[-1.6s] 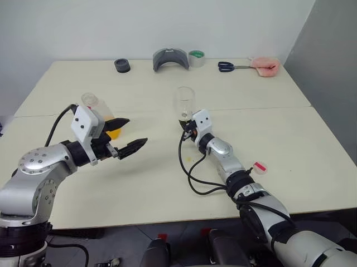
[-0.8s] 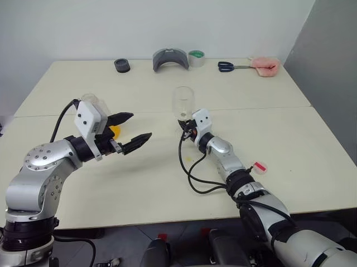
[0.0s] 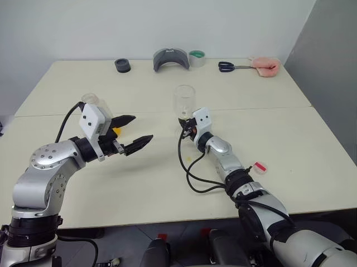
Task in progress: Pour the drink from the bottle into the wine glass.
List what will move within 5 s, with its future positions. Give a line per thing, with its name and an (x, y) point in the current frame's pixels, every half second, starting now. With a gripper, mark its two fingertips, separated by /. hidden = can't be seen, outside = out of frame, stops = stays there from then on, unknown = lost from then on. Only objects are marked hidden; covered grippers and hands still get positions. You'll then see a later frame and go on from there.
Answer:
clear plastic juice bottle: (103, 116) (103, 115) (103, 115) (103, 115) (107, 114) (112, 113) (112, 113) (112, 113) (114, 112) (130, 104) (159, 86)
clear wine glass: (185, 108) (186, 108) (187, 107) (187, 107) (190, 108) (195, 108) stops
left gripper: (136, 117)/(153, 135) (137, 118)/(154, 136) (138, 119)/(155, 138) (138, 122)/(157, 138) (116, 135)/(139, 143) (92, 133)/(119, 136) (96, 118)/(121, 122) (99, 111)/(123, 114) (103, 107)/(125, 110) (120, 100)/(139, 105) (150, 83)/(167, 90)
right gripper: (178, 118)/(185, 117) (177, 123)/(189, 118) (178, 128)/(195, 119) (188, 133)/(205, 124) (191, 150)/(206, 135) (185, 164)/(198, 142) (184, 166)/(196, 143) (182, 165)/(194, 142) (180, 164)/(193, 140) (186, 155)/(200, 133) (196, 135)/(214, 116)

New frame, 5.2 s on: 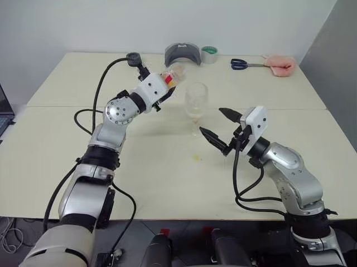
clear plastic juice bottle: (169, 80) (175, 72) (175, 68) (175, 66) (175, 64) (174, 61) (173, 60) (174, 59) (174, 58) (176, 58) (177, 57)
left gripper: (160, 76)/(176, 86) (173, 63)/(176, 81) (175, 59)/(176, 78) (176, 55)/(176, 75) (176, 52)/(176, 72) (176, 50)/(175, 70) (175, 48)/(174, 68) (176, 46)/(174, 67) (176, 45)/(175, 65) (177, 44)/(176, 65) (178, 44)/(178, 64)
right gripper: (199, 127)/(219, 108) (208, 120)/(228, 103) (209, 122)/(227, 103) (211, 123)/(229, 103) (213, 124)/(231, 104) (215, 125)/(233, 105) (215, 125)/(233, 106) (213, 127)/(231, 107) (208, 129)/(227, 110) stops

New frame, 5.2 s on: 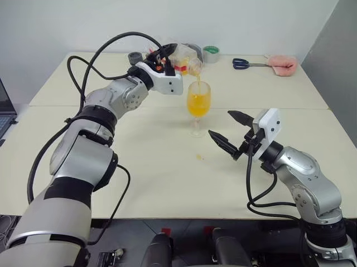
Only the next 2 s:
clear plastic juice bottle: (177, 57) (166, 57) (121, 101) (110, 114) (108, 114)
clear wine glass: (199, 106) (193, 107) (192, 107) (196, 107) (196, 107)
left gripper: (178, 44)/(178, 64) (158, 53)/(171, 64) (111, 98)/(130, 101) (100, 110)/(120, 113) (98, 111)/(126, 116)
right gripper: (208, 130)/(228, 111) (205, 127)/(224, 107) (183, 136)/(199, 113) (170, 143)/(185, 119) (168, 143)/(182, 119)

